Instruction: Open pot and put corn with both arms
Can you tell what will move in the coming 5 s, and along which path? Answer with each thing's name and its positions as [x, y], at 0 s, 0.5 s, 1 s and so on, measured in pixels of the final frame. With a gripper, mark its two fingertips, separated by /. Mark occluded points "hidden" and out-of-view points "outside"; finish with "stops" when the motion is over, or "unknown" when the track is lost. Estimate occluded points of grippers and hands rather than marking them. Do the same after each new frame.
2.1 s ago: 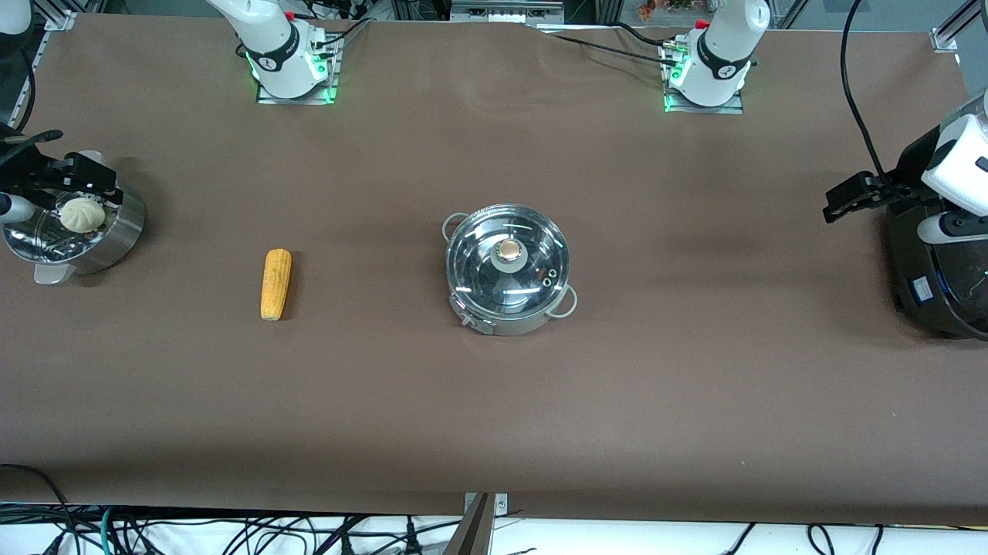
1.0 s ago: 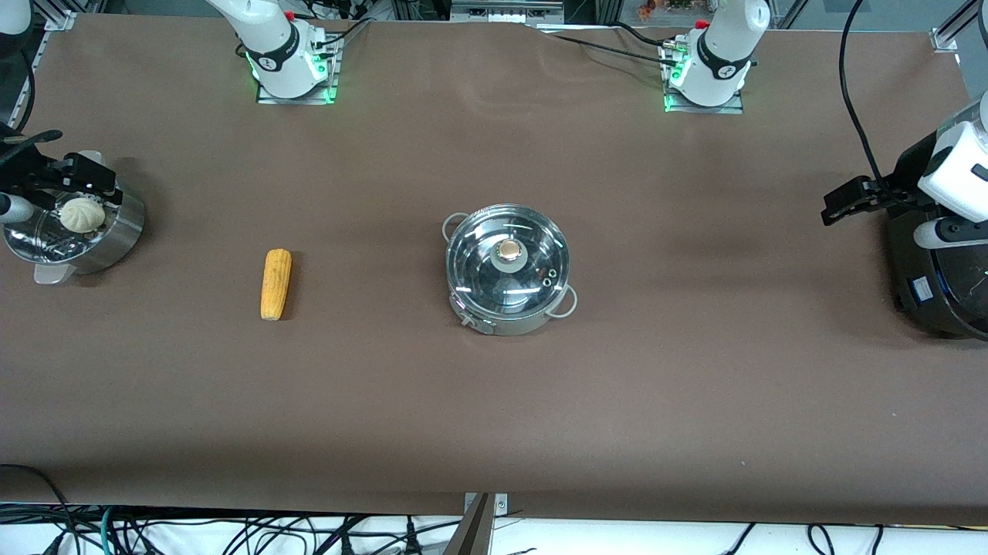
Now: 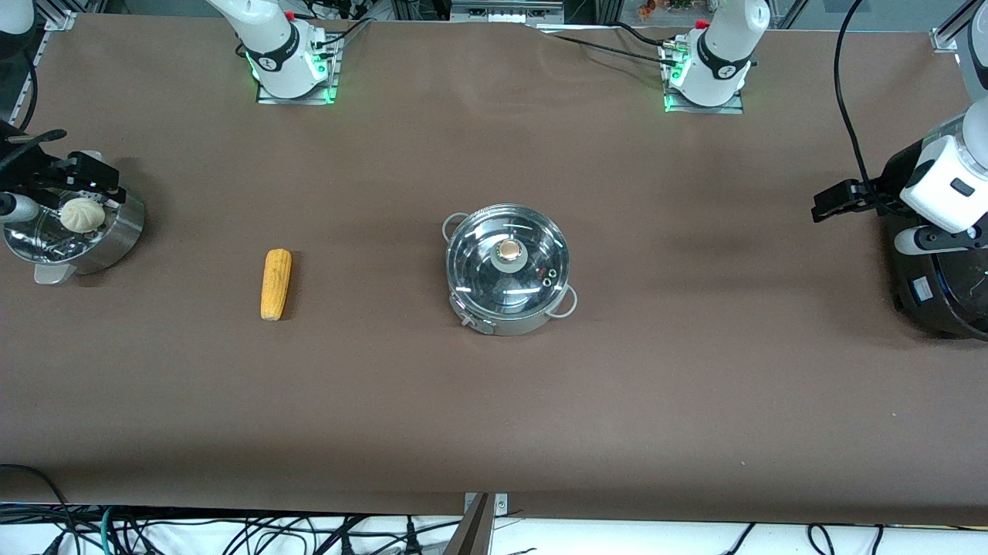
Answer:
yellow corn cob: [276, 284] [276, 284] [276, 284] [277, 284] [277, 284] [278, 285] [277, 287] [267, 282] [242, 258] [221, 226] [261, 223]
glass pot lid with knob: [508, 259] [508, 259] [508, 259] [508, 259] [508, 259] [508, 259] [508, 259] [508, 259] [508, 259] [519, 255] [599, 244]
robot's left gripper: [817, 215]/[876, 209] [818, 214]/[878, 208] [786, 202]/[843, 201] [667, 211]/[722, 205] [572, 258]/[623, 253] [492, 253]/[539, 245] [482, 251]/[528, 244] [484, 260]/[526, 254] [496, 258]/[520, 255] [500, 252]/[525, 249] [587, 237]/[616, 234]
robot's right gripper: [60, 203]/[121, 198] [63, 203]/[124, 198] [135, 230]/[189, 221] [216, 265]/[262, 262] [243, 276]/[284, 275] [261, 274]/[296, 272] [266, 277]/[286, 276] [260, 272]/[275, 271] [230, 248]/[248, 247] [204, 209]/[223, 207] [239, 200]/[258, 198]

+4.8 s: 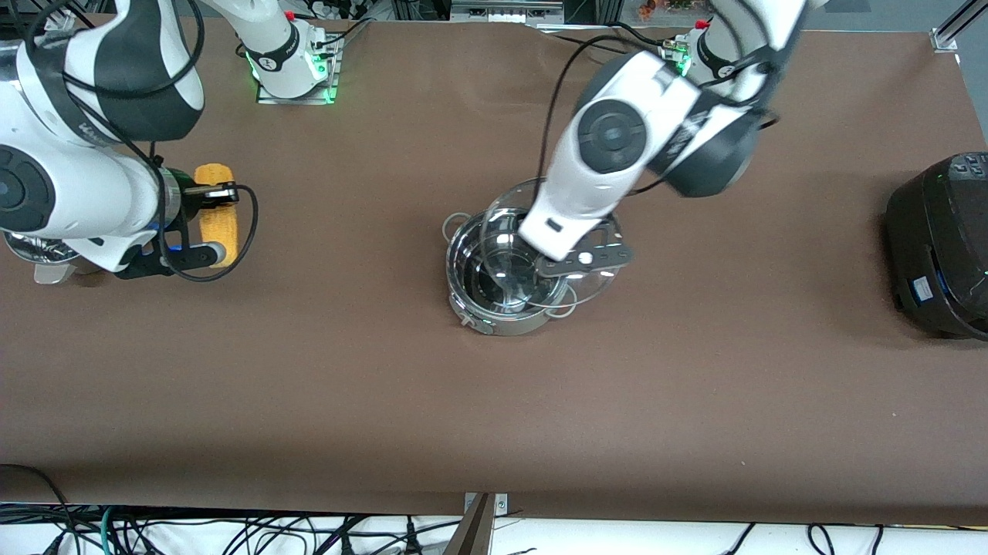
yellow corn cob: [216, 214] [350, 239] [455, 263] [501, 275] [512, 279] stops
glass pot lid with knob: [551, 245] [692, 242] [723, 251] [726, 264] [715, 277] stops
robot's left gripper: [542, 237]/[569, 233] [686, 237]/[716, 236] [744, 245]/[769, 245] [718, 269]/[739, 268] [709, 275]/[738, 274] [741, 269]/[784, 267] [812, 221]/[867, 218] [856, 209]/[917, 204] [840, 205]/[901, 202] stops
robot's right gripper: [209, 201]/[228, 199] [337, 225]/[355, 224] [462, 245]/[477, 246] [500, 256]/[512, 256] [506, 271]/[520, 271] [492, 269]/[531, 268] [426, 273]/[476, 278] [281, 256]/[340, 262] [173, 253]/[236, 243] [154, 255]/[211, 243] [121, 218]/[179, 220]

